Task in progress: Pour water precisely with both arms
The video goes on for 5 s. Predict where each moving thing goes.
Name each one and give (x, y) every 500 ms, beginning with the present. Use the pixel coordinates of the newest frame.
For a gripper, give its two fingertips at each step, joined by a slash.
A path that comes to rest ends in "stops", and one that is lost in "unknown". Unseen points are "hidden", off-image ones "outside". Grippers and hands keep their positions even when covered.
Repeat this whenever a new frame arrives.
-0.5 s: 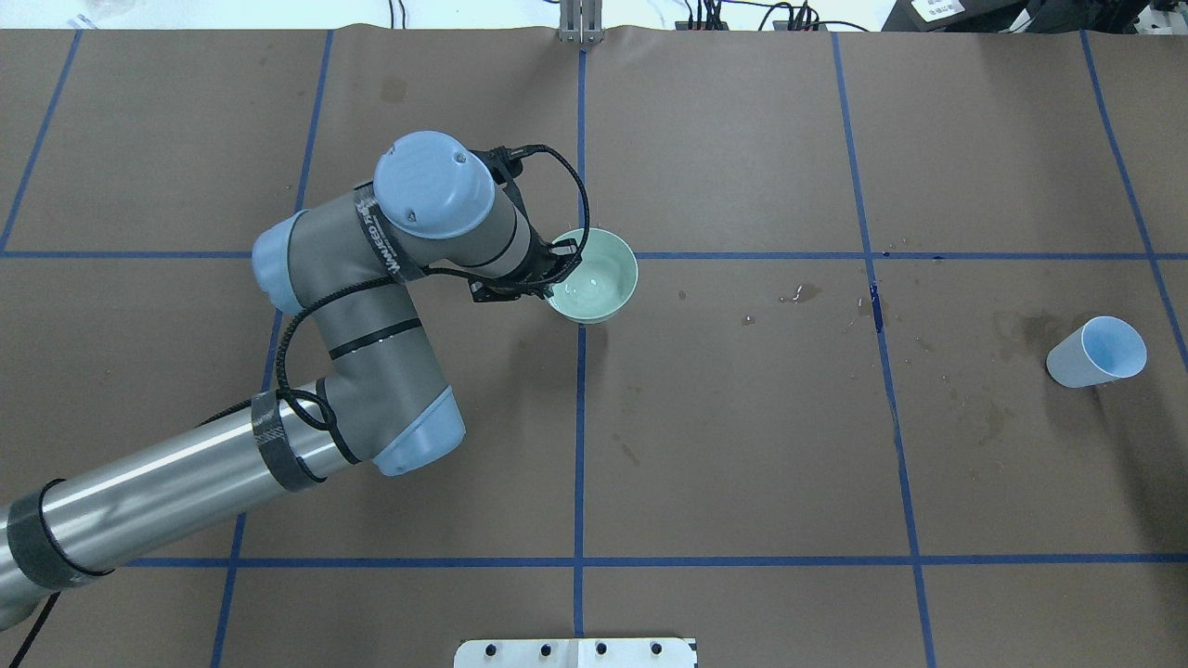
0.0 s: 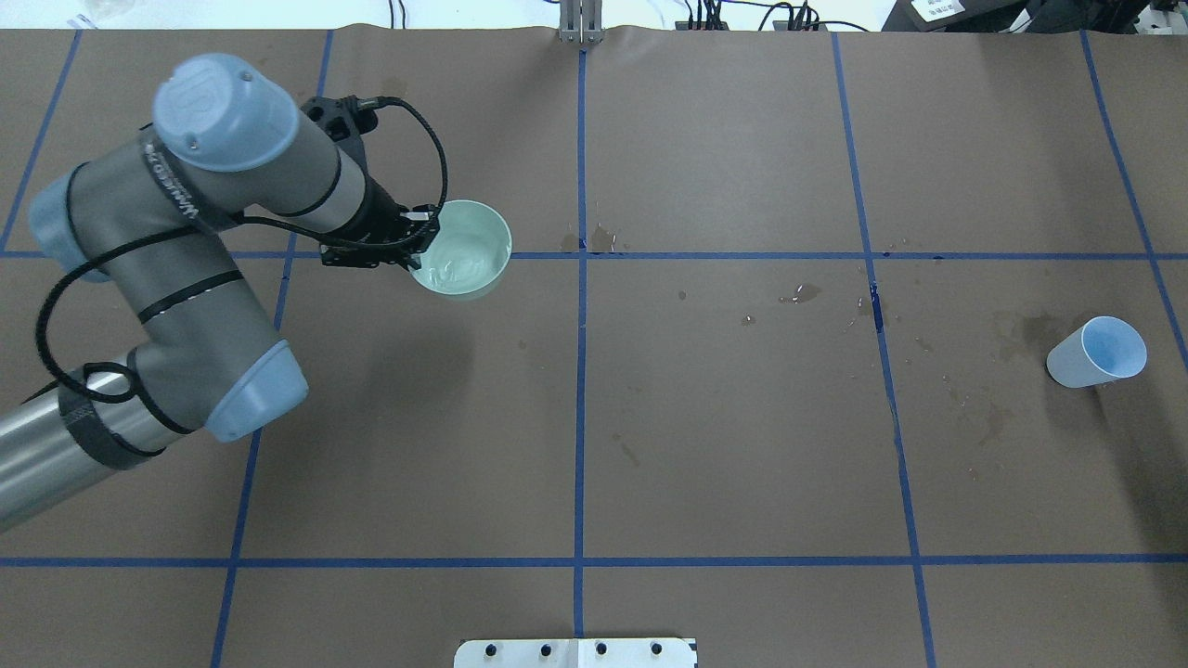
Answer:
pale green bowl: (460, 250) (336, 258) (219, 269) (189, 305) (181, 319) stops
robot's left gripper: (410, 261)/(411, 261) (248, 244)/(249, 244) (173, 273)/(174, 273) (141, 310)/(142, 310) (133, 318)/(140, 317) (79, 302)/(137, 297) outside/(20, 251) outside outside stops

